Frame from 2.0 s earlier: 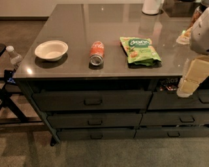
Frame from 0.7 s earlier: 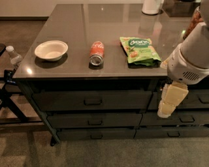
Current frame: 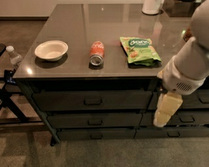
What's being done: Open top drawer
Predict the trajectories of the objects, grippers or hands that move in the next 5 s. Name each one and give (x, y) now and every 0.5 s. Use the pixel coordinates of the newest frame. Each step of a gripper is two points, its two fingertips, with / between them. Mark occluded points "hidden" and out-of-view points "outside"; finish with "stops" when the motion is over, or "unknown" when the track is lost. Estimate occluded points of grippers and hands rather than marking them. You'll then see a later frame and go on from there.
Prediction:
robot gripper: (159, 125)/(159, 76) (147, 141)/(150, 96) (143, 147)/(147, 104) (133, 141)/(138, 100) (126, 132)/(133, 94) (122, 125)/(130, 90) (121, 122)/(129, 88) (119, 119)/(127, 87) (117, 119)/(125, 88) (117, 122)/(125, 91) (118, 124)/(126, 93)

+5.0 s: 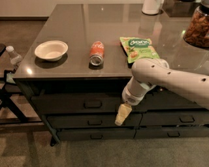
dark gray drawer: (92, 102) (92, 102) (92, 101) (92, 101) (92, 101) (92, 102) (92, 106) (92, 106) (92, 106) (92, 108) (92, 110)
robot gripper: (118, 124)/(126, 93) (117, 122)/(125, 91) (116, 121)/(125, 90) (115, 119)/(123, 89) (114, 120)/(122, 89) (116, 123)/(123, 92) (123, 130)/(130, 97) (121, 129)/(128, 96) (117, 126)/(124, 94) (120, 131)/(127, 98) (122, 136)/(129, 102)

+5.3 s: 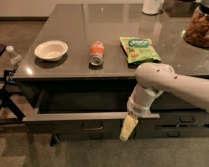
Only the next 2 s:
dark gray drawer: (91, 112) (91, 114) (91, 114) (91, 115) (91, 118)
robot gripper: (123, 139)/(131, 105) (130, 144)/(137, 107) (129, 145)/(136, 108) (134, 150)/(142, 112) (139, 154)/(147, 114)

